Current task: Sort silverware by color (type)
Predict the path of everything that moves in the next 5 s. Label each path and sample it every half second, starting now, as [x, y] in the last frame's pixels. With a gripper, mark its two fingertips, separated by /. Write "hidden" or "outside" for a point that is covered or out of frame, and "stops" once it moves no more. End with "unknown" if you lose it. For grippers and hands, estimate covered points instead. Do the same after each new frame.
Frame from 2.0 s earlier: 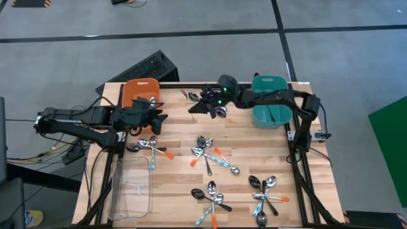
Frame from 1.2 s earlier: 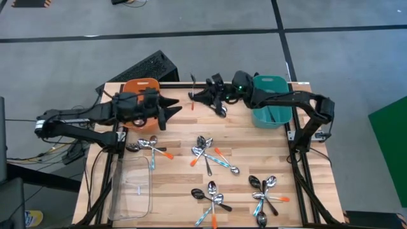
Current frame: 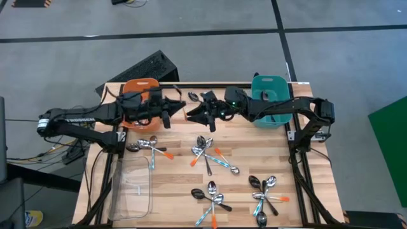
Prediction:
orange-handled spoon: [181, 102] [149, 148] [136, 175] [134, 187] [134, 194] stops
black spoon: [214, 106] [214, 106] [214, 106] [214, 106] [214, 106] [214, 106] [214, 106] [214, 106] [214, 106] [221, 100] [241, 90]
black spoon: [203, 104] [203, 104] [203, 104] [203, 104] [203, 104] [203, 104] [203, 104] [203, 104] [203, 104] [202, 111] [202, 113]
robot's left gripper: [185, 104]/[185, 104] [152, 149]/[152, 149] [139, 175]/[139, 175] [140, 181]/[142, 182] [144, 175]/[149, 176] [168, 143]/[172, 144] [175, 126]/[179, 127] [169, 130]/[172, 131] [166, 115]/[170, 117] [168, 103]/[171, 105] [176, 101]/[179, 103]
robot's right gripper: [188, 117]/[187, 113] [207, 109]/[209, 106] [210, 112]/[211, 108] [216, 114]/[217, 111] [223, 112]/[227, 109] [230, 125]/[234, 122] [222, 117]/[225, 114] [213, 111]/[216, 107] [216, 113]/[218, 110] [218, 103]/[218, 103] [244, 85]/[245, 85]

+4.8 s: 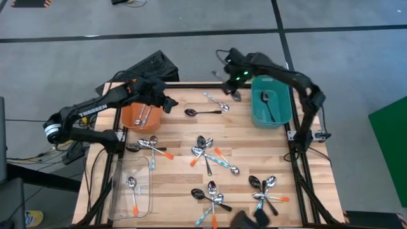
black spoon: [227, 87] [263, 94] [264, 102] [265, 107] stops
robot's left gripper: [175, 102]/[178, 103] [176, 101]/[179, 103] [177, 90]/[181, 92] [178, 95]/[180, 98] [179, 99]/[181, 102] [173, 101]/[175, 105] [164, 105]/[166, 109] [163, 103]/[165, 107] [164, 101]/[167, 104] [164, 100]/[167, 104] [166, 98]/[169, 101]
robot's right gripper: [230, 90]/[230, 90] [261, 95]/[262, 95] [266, 108]/[268, 107] [254, 101]/[261, 100] [229, 100]/[235, 98] [212, 110]/[218, 105] [199, 113]/[203, 108] [203, 114]/[205, 110] [210, 114]/[210, 109] [220, 114]/[219, 111] [230, 119]/[230, 116]

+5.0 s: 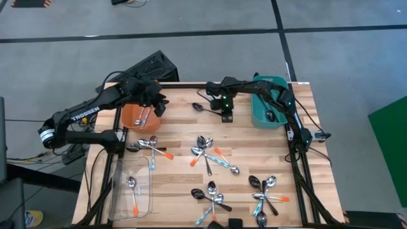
black spoon: [209, 111] [219, 111] [220, 111] [224, 116] [230, 125] [229, 126] [228, 128] [252, 97] [263, 104] stops
robot's left gripper: [166, 98]/[169, 101] [177, 98]/[179, 102] [186, 87]/[188, 91] [190, 68]/[191, 71] [192, 78]/[193, 80] [190, 79]/[191, 82] [186, 73]/[188, 76] [182, 62]/[183, 65] [178, 71]/[181, 73] [181, 84]/[184, 86] [185, 93]/[188, 96]
robot's right gripper: [230, 119]/[230, 116] [233, 125]/[234, 122] [227, 124]/[229, 122] [229, 128]/[231, 126] [237, 132]/[239, 130] [235, 139]/[238, 134] [230, 129]/[231, 129] [247, 100]/[247, 100] [272, 100]/[272, 100] [256, 91]/[263, 88] [226, 94]/[229, 92]

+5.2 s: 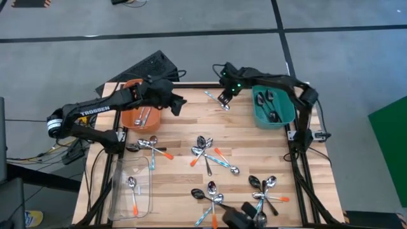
small blue-and-white-handled spoon: [218, 101] [218, 101] [216, 105] [219, 106] [221, 107] [221, 105] [216, 91] [202, 71] [195, 70] [191, 72] [169, 79]
robot's left gripper: [183, 99]/[186, 101] [178, 101]/[181, 103] [176, 102]/[180, 104] [182, 90]/[185, 93] [180, 87]/[184, 90] [177, 90]/[182, 93] [181, 83]/[185, 86] [188, 67]/[191, 73] [190, 64]/[192, 69] [194, 71]/[194, 72] [170, 78]/[170, 79]
robot's right gripper: [224, 99]/[227, 96] [223, 109]/[226, 104] [226, 112]/[227, 111] [223, 97]/[223, 97] [222, 107]/[224, 104] [226, 112]/[228, 109] [219, 96]/[219, 95] [204, 75]/[204, 75] [197, 77]/[197, 77] [195, 80]/[195, 80] [198, 78]/[199, 75]

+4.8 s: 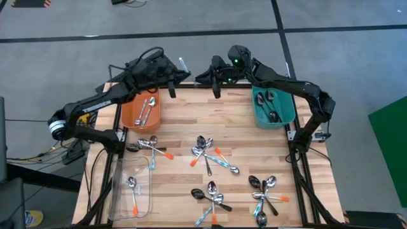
small blue-and-white-handled spoon: [189, 74] [152, 92] [142, 110] [146, 112] [146, 112] hidden [146, 112] stops
large blue-handled spoon: [265, 195] [265, 195] [265, 195] [265, 195] [265, 195] [265, 195] [265, 195] [264, 194] [263, 194] [261, 190] [257, 184]
black spoon: [263, 194] [263, 194] [263, 194] [263, 194] [263, 194] [263, 194] [263, 194] [263, 194] [262, 195] [260, 191] [257, 184]
orange-handled spoon: [270, 197] [270, 197] [270, 197] [270, 197] [270, 197] [270, 197] [270, 197] [269, 197] [269, 197] [267, 193] [264, 187]
robot's left gripper: [188, 72]/[189, 72] [149, 90]/[149, 90] [139, 101]/[141, 101] [145, 99]/[150, 99] [173, 105]/[175, 107] [176, 123]/[179, 127] [175, 134]/[177, 137] [171, 142]/[173, 145] [169, 141]/[171, 144] [168, 136]/[171, 140] [168, 138]/[170, 141]
robot's right gripper: [196, 80]/[196, 78] [198, 83]/[199, 80] [212, 77]/[214, 75] [217, 91]/[218, 89] [244, 121]/[247, 119] [263, 154]/[266, 152] [272, 181]/[277, 180] [267, 191]/[272, 189] [267, 193]/[272, 192] [262, 177]/[266, 175] [258, 173]/[263, 173]

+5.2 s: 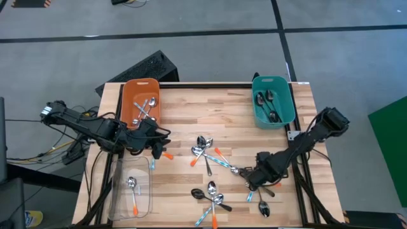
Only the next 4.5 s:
large blue-handled spoon: [256, 181] [255, 181] [254, 181] [255, 176] [256, 171] [239, 147] [219, 118] [202, 95] [200, 98] [197, 101]
robot's left gripper: [168, 137]/[170, 141] [168, 136]/[170, 139] [165, 135]/[168, 138] [165, 132]/[167, 135] [170, 132]/[172, 136] [184, 121]/[185, 126] [194, 104]/[195, 109] [194, 95]/[196, 101] [195, 98]/[195, 104] [195, 102]/[195, 106]
robot's right gripper: [260, 175]/[266, 175] [255, 172]/[262, 173] [255, 175]/[260, 176] [258, 170]/[259, 170] [254, 146]/[254, 146] [227, 117]/[228, 116] [205, 98]/[206, 97] [201, 91]/[201, 90] [196, 92]/[196, 91] [195, 95]/[195, 94]

